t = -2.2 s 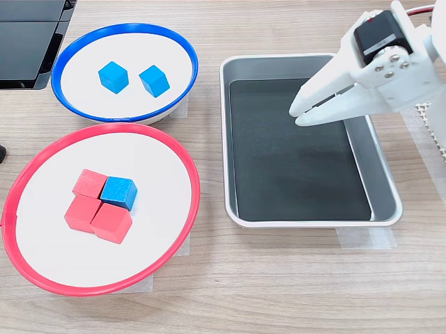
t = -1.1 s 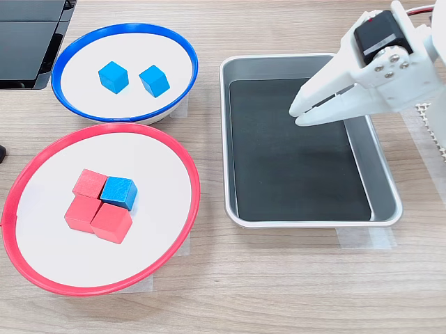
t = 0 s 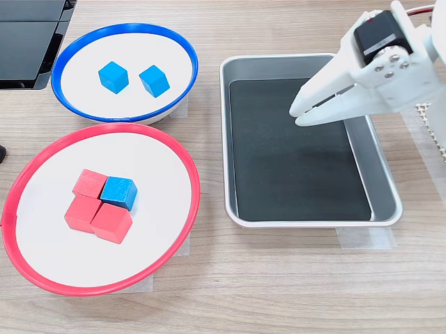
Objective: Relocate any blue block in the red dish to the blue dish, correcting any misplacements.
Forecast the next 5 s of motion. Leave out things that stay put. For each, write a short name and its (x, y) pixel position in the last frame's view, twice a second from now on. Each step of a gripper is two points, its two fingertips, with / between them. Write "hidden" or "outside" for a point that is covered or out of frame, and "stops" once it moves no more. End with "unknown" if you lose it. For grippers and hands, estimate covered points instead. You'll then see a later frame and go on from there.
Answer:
blue block: (119, 193) (119, 193) (119, 193) (119, 193) (119, 193) (119, 193) (117, 199) (116, 204) (116, 206) (114, 208) (113, 210)
red block: (84, 214) (84, 214) (84, 214) (84, 214) (84, 214) (84, 214) (83, 216) (82, 217) (81, 218) (80, 221) (79, 223)
red block: (111, 223) (111, 223) (111, 223) (111, 223) (111, 223) (111, 223) (108, 229) (104, 235) (103, 237) (102, 239) (100, 241)
gripper: (280, 137)/(280, 137) (247, 100)/(247, 100) (179, 79)/(180, 78) (126, 132)/(132, 127) (143, 184)/(149, 178) (123, 197)/(131, 189) (124, 203)/(133, 194) (132, 227)/(142, 214) (130, 226)/(142, 213) (121, 225)/(136, 210) (130, 246)/(145, 226)

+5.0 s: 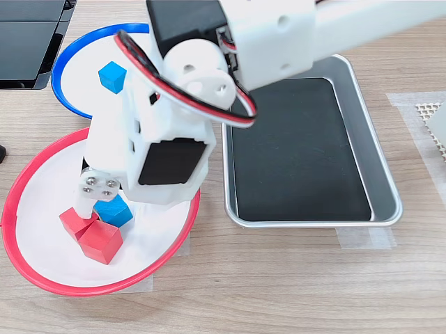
blue block: (113, 210) (119, 200) (125, 190) (127, 186) (129, 189) (130, 193) (130, 196) (134, 200) (132, 200) (130, 199) (93, 165)
red block: (93, 191) (89, 190) (85, 188) (90, 188) (95, 189) stops
gripper: (130, 246)/(145, 226) (165, 239)/(175, 224) (148, 218)/(164, 202) (134, 212)/(156, 202) (144, 217)/(167, 209) (141, 207)/(163, 200) (140, 213)/(158, 206) (142, 221)/(157, 214) (144, 217)/(161, 211) (139, 216)/(147, 212) (113, 211)/(114, 210)

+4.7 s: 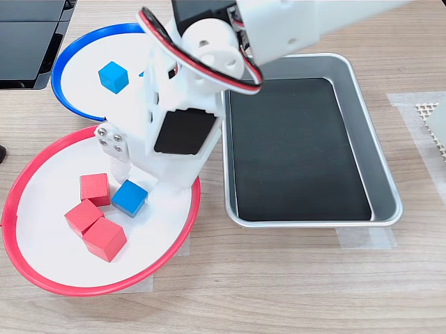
blue block: (130, 198) (68, 143) (135, 38) (146, 73) (122, 79) (128, 90) stops
gripper: (139, 215)/(142, 214) (71, 171)/(72, 170) (130, 66)/(130, 66) (144, 96)/(145, 95) (122, 102)/(124, 101) (137, 112)/(143, 108) (205, 106)/(205, 106) (261, 138)/(262, 138) (274, 141)/(274, 141) (278, 138)/(278, 138) (278, 138)/(278, 138)

